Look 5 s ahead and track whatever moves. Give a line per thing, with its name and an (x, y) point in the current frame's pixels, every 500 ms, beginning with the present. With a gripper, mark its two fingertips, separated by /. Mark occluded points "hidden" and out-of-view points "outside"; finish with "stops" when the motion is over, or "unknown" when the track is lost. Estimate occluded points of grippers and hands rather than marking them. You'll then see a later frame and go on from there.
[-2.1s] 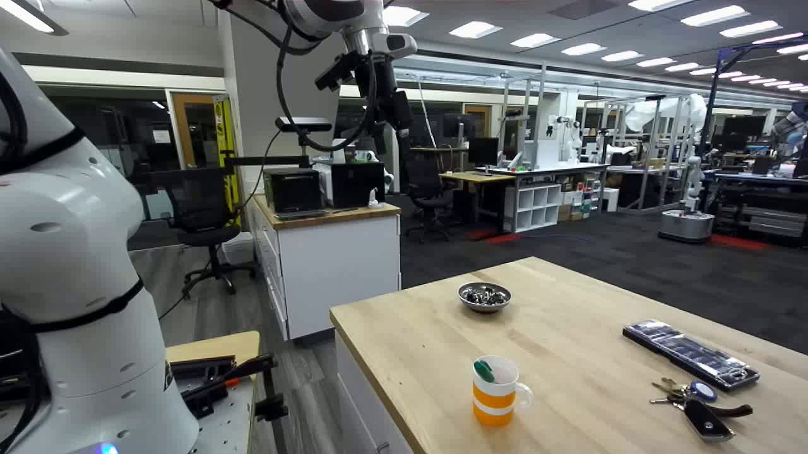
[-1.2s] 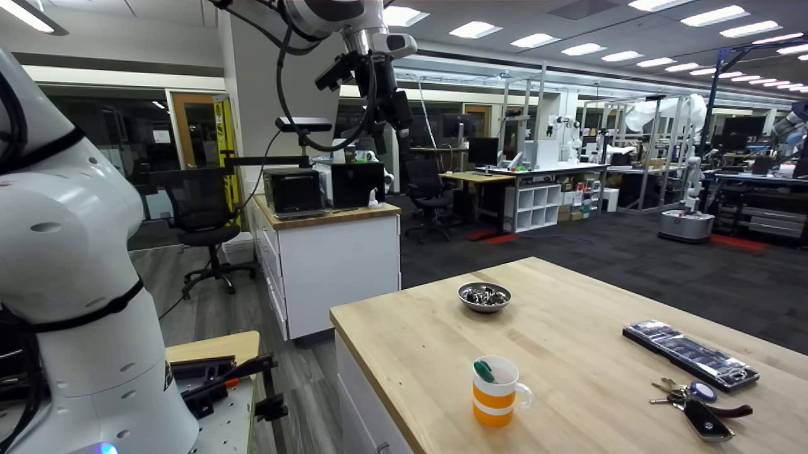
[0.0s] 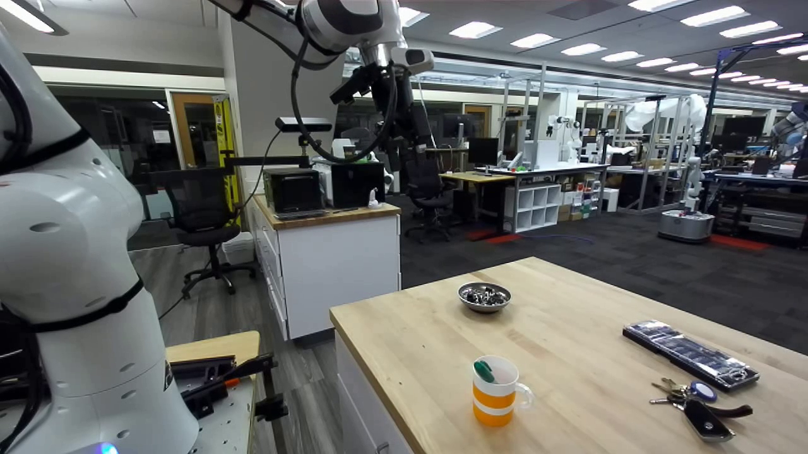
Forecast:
gripper: (422, 165)/(398, 169) (442, 188)/(417, 190) (454, 200)/(430, 200) (454, 204)/(430, 204) (474, 227)/(446, 223) (496, 258)/(465, 248) (502, 294)/(470, 277) (488, 323)/(460, 300) (481, 332)/(455, 305) (483, 348)/(455, 320) (492, 366)/(462, 338)

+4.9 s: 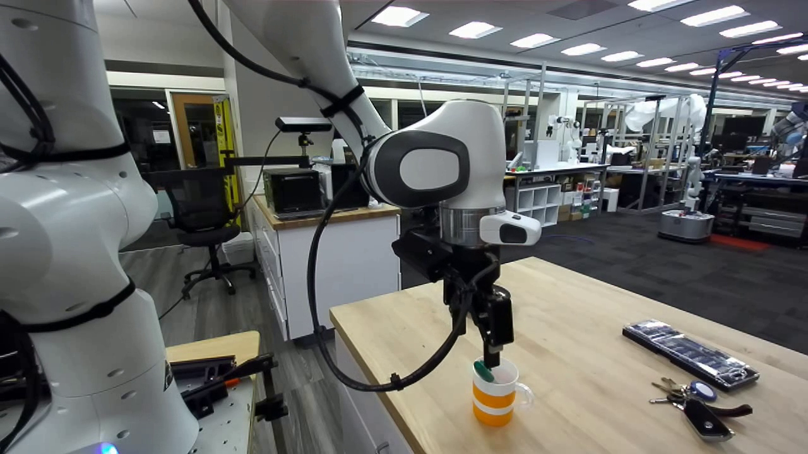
green-capped marker: (491, 387) (491, 387) (491, 387) (491, 387) (491, 387) (491, 387) (491, 387) (490, 387) (496, 382) (507, 363) (516, 323)
gripper: (491, 364)/(461, 336) (504, 383)/(470, 351) (511, 392)/(475, 354) (500, 390)/(464, 350) (498, 389)/(461, 350) (494, 395)/(459, 358) (492, 384)/(474, 366) (489, 381)/(479, 371) (495, 377)/(484, 368) (507, 359)/(496, 351) (520, 318)/(507, 311)

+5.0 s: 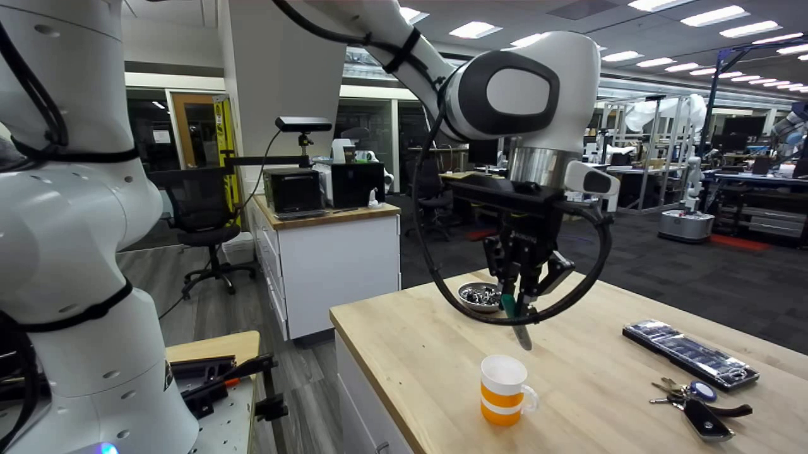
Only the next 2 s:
green-capped marker: (516, 323) (502, 303) (491, 312) (486, 335) (474, 358)
gripper: (520, 318)/(507, 311) (503, 293)/(492, 288) (487, 302)/(479, 297) (486, 331)/(478, 324) (475, 354)/(457, 335)

